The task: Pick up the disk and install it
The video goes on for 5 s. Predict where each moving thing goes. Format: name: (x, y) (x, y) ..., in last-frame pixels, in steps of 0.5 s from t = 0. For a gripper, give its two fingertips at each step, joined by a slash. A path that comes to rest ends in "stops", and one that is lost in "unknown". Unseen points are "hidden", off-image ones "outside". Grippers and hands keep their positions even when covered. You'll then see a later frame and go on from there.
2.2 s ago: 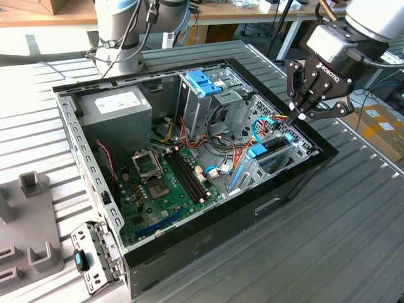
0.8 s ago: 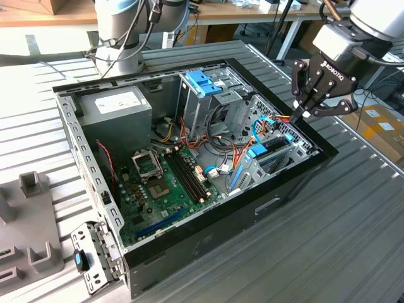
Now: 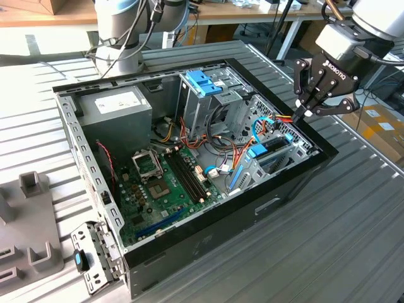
gripper: (298, 117)/(299, 117) (300, 116)/(300, 116) (301, 115)/(302, 115) (303, 115)/(303, 115) (304, 114)/(304, 114) (304, 114)/(305, 114) (305, 113)/(306, 113) stops

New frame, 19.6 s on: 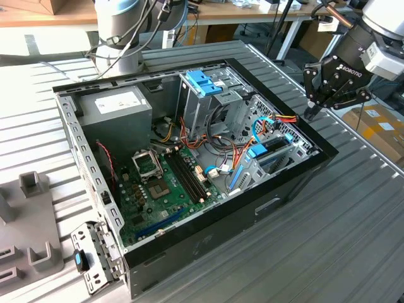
gripper: (310, 113)/(310, 113) (310, 114)/(310, 114) (310, 114)/(310, 114) (310, 114)/(310, 114) (310, 114)/(310, 114) (306, 111)/(307, 111) (305, 111)/(306, 111) (304, 111)/(305, 111) (301, 110)/(301, 110) (298, 108)/(298, 108) (298, 108)/(298, 108)

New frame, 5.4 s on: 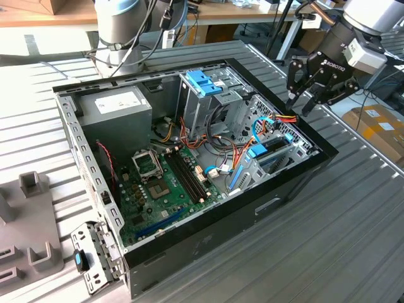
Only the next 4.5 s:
gripper: (294, 106)/(302, 109) (289, 104)/(307, 110) (289, 105)/(306, 111) (290, 106)/(307, 112) (291, 108)/(309, 114) (292, 109)/(309, 115) stops

